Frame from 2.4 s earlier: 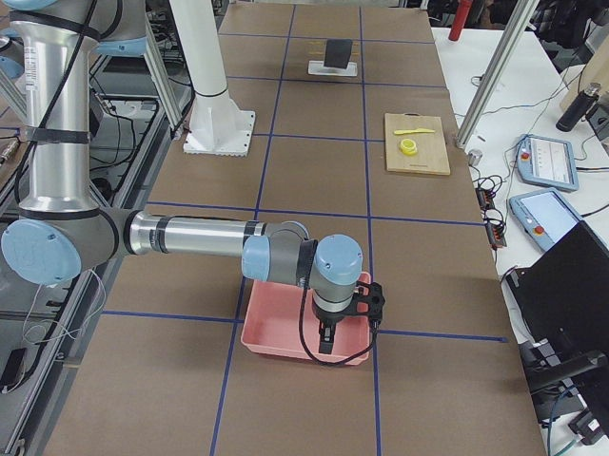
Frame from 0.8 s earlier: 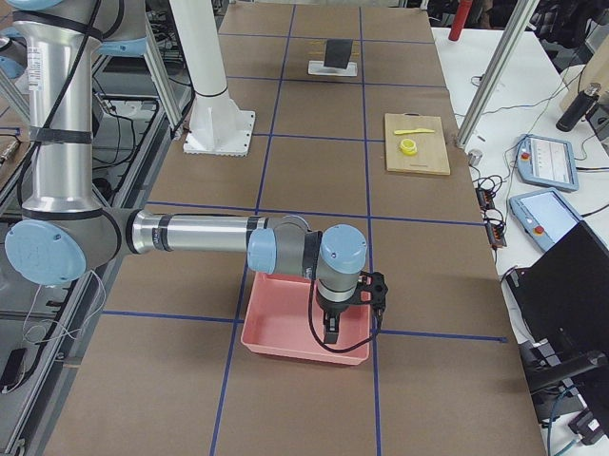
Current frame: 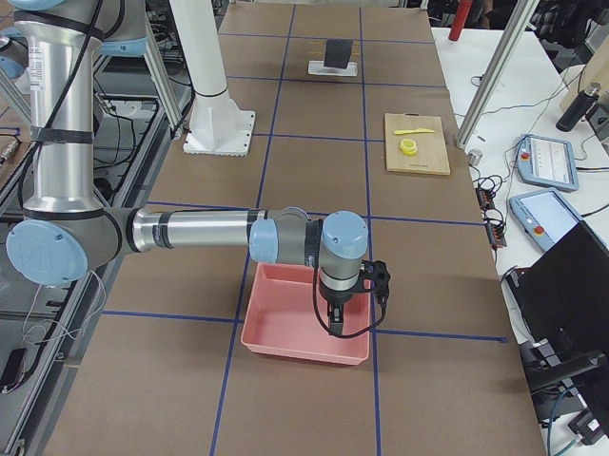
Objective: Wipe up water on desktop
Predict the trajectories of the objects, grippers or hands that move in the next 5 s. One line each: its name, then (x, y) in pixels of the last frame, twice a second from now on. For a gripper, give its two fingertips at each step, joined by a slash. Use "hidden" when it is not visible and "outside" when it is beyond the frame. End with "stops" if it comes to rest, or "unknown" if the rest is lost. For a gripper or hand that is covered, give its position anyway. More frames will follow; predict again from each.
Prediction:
robot's left gripper: outside/(339, 1) outside outside outside/(346, 0) (341, 9)/(344, 14) (334, 31)/(338, 35) (332, 38)/(335, 42) (332, 41)/(334, 45) stops
robot's right gripper: (332, 295)/(333, 330) (337, 293)/(340, 326) (338, 290)/(341, 324) (337, 290)/(340, 323) (338, 288)/(341, 322) (338, 286)/(341, 319) (339, 284)/(341, 317) (338, 281)/(341, 314) stops

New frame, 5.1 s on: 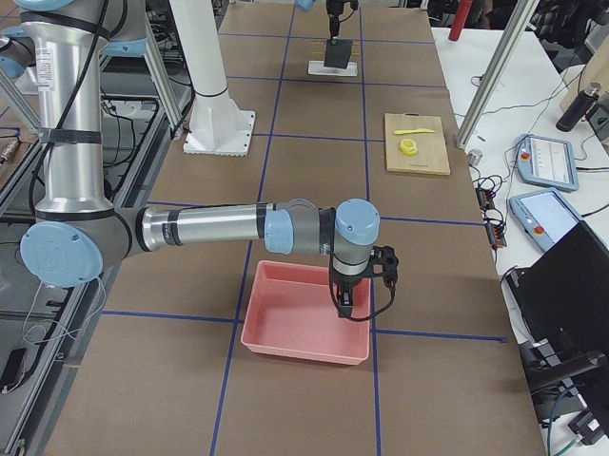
dark grey cloth: (338, 53) (336, 51) (338, 44) (343, 34) (349, 24) (364, 20) (369, 48) (361, 69) (351, 88) (341, 99) (336, 104)
robot's left gripper: (331, 45)/(332, 47) (329, 44)/(330, 45) (330, 42)/(330, 42) (333, 36)/(333, 36) (344, 16)/(345, 16) (362, 12)/(362, 12) (366, 35)/(367, 35) (360, 60)/(361, 60) (348, 80)/(349, 80) (340, 92)/(341, 92) (333, 89)/(334, 90)
robot's right gripper: (341, 278)/(342, 311) (341, 277)/(342, 310) (341, 276)/(342, 309) (341, 276)/(342, 309) (340, 271)/(341, 304) (349, 234)/(357, 263) (350, 171)/(365, 195) (345, 116)/(363, 135) (333, 97)/(352, 112) (325, 92)/(344, 106) (319, 97)/(338, 110)

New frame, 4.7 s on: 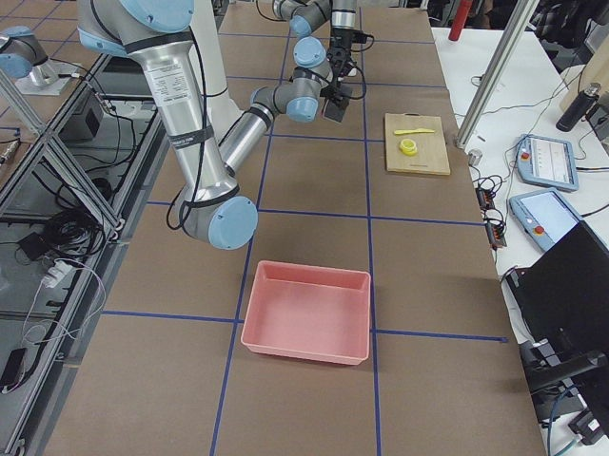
dark grey cloth: (336, 104) (335, 104) (335, 105) (335, 106) (336, 106) (337, 116) (341, 134) (345, 153) (349, 179) (353, 205) (347, 211)
robot's left gripper: (336, 91)/(337, 91) (333, 89)/(334, 89) (334, 92)/(335, 92) (335, 93)/(336, 93) (336, 93)/(337, 93) (335, 91)/(341, 92) (343, 64)/(358, 64) (355, 51)/(366, 51) (362, 27)/(367, 35) (358, 4)/(359, 16) outside
robot's right gripper: (322, 94)/(341, 107) (318, 97)/(337, 110) (319, 98)/(335, 109) (325, 101)/(330, 106) (326, 102)/(328, 103) (326, 104)/(327, 104) (330, 120)/(330, 120) (337, 149)/(338, 149) (347, 175)/(348, 175) (353, 197)/(353, 197) (348, 212)/(348, 212)

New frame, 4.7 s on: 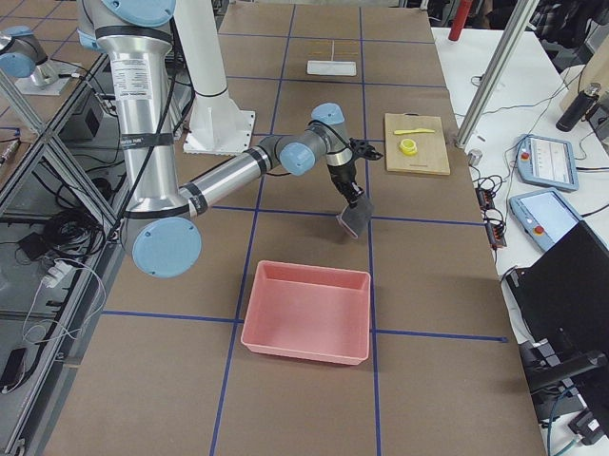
dark grey cloth: (355, 216) (342, 208) (329, 200) (326, 199) (332, 202) (338, 206) (335, 215) (328, 223) (316, 207) (304, 191) (312, 198)
robot's left gripper: outside/(359, 4) outside outside outside outside/(343, 0) outside/(341, 3) outside/(342, 4) stops
robot's right gripper: (353, 206)/(353, 206) (343, 210)/(344, 210) (326, 198)/(326, 199) (305, 178)/(305, 178) (295, 166)/(295, 166) (329, 192)/(330, 193) (338, 225)/(339, 225) (319, 214)/(319, 214) (291, 189)/(291, 189) (278, 168)/(279, 169) (311, 186)/(311, 187)

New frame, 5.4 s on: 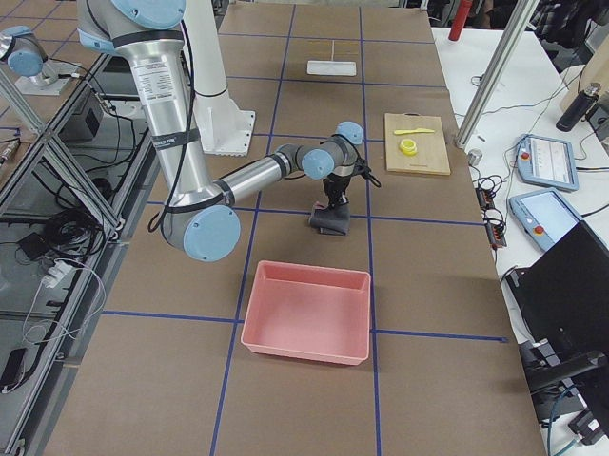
dark grey cloth: (330, 219) (344, 236) (357, 207) (360, 191) (347, 218) (325, 283) (318, 308) (316, 319) stops
robot's left gripper: outside outside outside outside/(348, 0) outside/(343, 0) outside outside outside stops
robot's right gripper: (327, 205)/(328, 206) (341, 226)/(341, 226) (355, 194)/(356, 195) (352, 178)/(353, 179) (334, 244)/(334, 245) (318, 280)/(318, 280) (321, 294)/(329, 314) (327, 293)/(338, 324) (329, 286)/(334, 319) (332, 281)/(333, 314) (336, 278)/(338, 311)

